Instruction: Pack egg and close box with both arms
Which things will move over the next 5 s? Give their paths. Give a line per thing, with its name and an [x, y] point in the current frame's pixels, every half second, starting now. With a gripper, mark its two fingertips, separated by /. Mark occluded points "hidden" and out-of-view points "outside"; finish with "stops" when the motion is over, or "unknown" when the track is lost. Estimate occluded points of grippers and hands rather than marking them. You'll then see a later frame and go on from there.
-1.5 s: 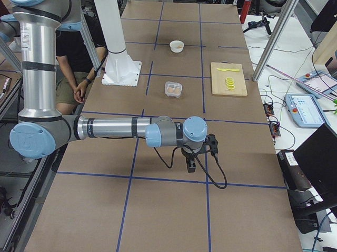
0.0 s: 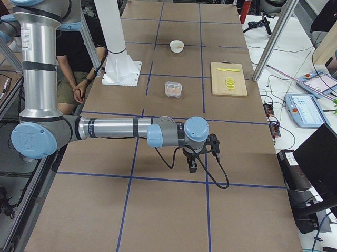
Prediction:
robot's left gripper: outside outside outside outside outside [194, 0]/[191, 3] [192, 13]/[189, 15] [185, 29]/[185, 31] [177, 42]/[179, 46] [175, 44]/[177, 49] [176, 45]/[178, 49]

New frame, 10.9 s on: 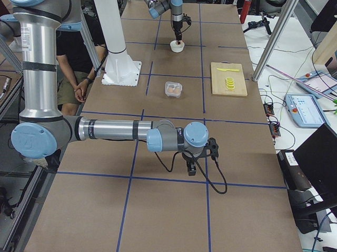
brown egg: [179, 43] [176, 55] [173, 67] [172, 73] [171, 79] [171, 82] [171, 84] [172, 86] hidden hidden hidden
robot's left gripper: [177, 43]/[178, 46] [176, 52]/[177, 54] [172, 69]/[173, 72] [169, 81]/[170, 84] [169, 82]/[169, 85] [169, 82]/[170, 85] [169, 82]/[170, 85] [172, 76]/[173, 79] [181, 57]/[181, 59] [194, 43]/[192, 45] [200, 37]/[199, 40]
robot's right gripper: [187, 153]/[190, 171] [187, 153]/[190, 171] [187, 153]/[190, 171] [187, 152]/[190, 170] [187, 152]/[190, 170] [187, 152]/[190, 170] [187, 152]/[190, 170] [188, 149]/[191, 166] [192, 133]/[193, 149] [184, 107]/[183, 121] [179, 85]/[176, 97]

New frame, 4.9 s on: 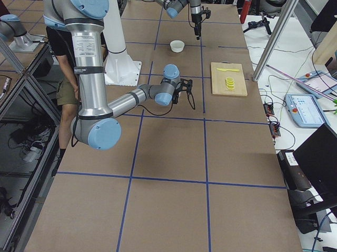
robot's left gripper: [199, 38]/[198, 41] [202, 34]/[201, 37] [204, 17]/[201, 20] [201, 3]/[197, 6] outside/[192, 3] outside/[187, 4] outside/[186, 1] outside stops
robot's right gripper: [179, 89]/[177, 101] [181, 74]/[178, 86] [186, 74]/[182, 86] [190, 101]/[188, 116] [193, 147]/[194, 165] [197, 154]/[199, 173] [197, 157]/[198, 176] [196, 158]/[196, 177] [195, 159]/[195, 178] [195, 160]/[195, 180] [197, 159]/[197, 178]

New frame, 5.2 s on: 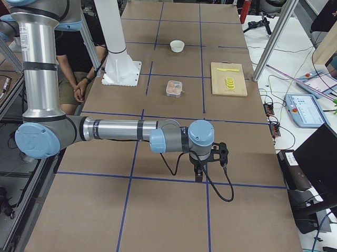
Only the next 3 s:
robot's right gripper: [198, 159]/[198, 178] [197, 159]/[197, 178] [194, 161]/[194, 180] [189, 159]/[191, 177] [183, 156]/[185, 174] stops

